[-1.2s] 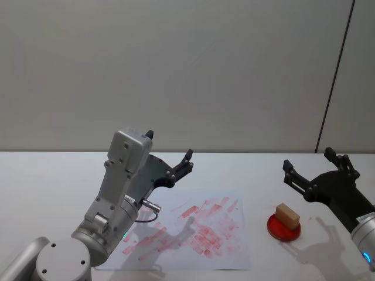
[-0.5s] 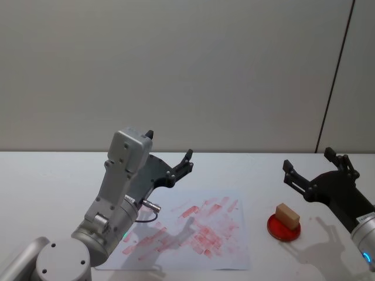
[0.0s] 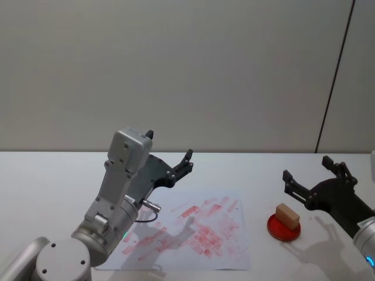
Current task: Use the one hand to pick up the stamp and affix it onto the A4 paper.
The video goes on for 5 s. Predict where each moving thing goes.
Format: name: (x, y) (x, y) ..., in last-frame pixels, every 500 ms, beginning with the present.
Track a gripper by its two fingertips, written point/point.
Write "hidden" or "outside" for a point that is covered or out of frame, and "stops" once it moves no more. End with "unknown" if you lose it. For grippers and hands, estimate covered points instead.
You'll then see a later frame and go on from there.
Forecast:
wooden block stamp: (288, 216) (288, 216) (288, 216) (287, 214) (286, 211) (285, 209) (265, 209) (248, 213) (241, 229) (235, 245) (235, 248)
robot's right gripper: (287, 175)/(324, 161) (285, 194)/(318, 178) (281, 209)/(312, 193) (279, 217)/(304, 203) (284, 216)/(295, 210) (283, 210)/(290, 207) (264, 200)/(270, 196) (245, 217)/(251, 212) (236, 235)/(242, 229) (233, 247)/(239, 241) (233, 254)/(239, 248)

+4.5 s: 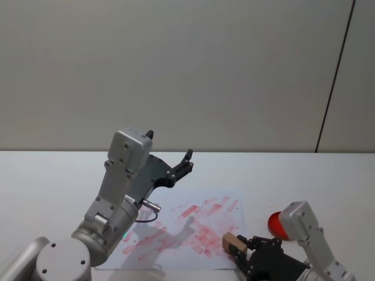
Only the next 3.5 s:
wooden block stamp: (235, 245) (235, 248) (244, 238) (259, 218) (274, 202) (286, 206) (287, 213) (287, 215)
robot's right gripper: (233, 247)/(239, 241) (233, 254)/(239, 248) (234, 251)/(239, 245) (250, 214)/(257, 209) (274, 204)/(281, 199) (285, 209)/(291, 204) (283, 216)/(292, 210) (275, 214)/(298, 200)

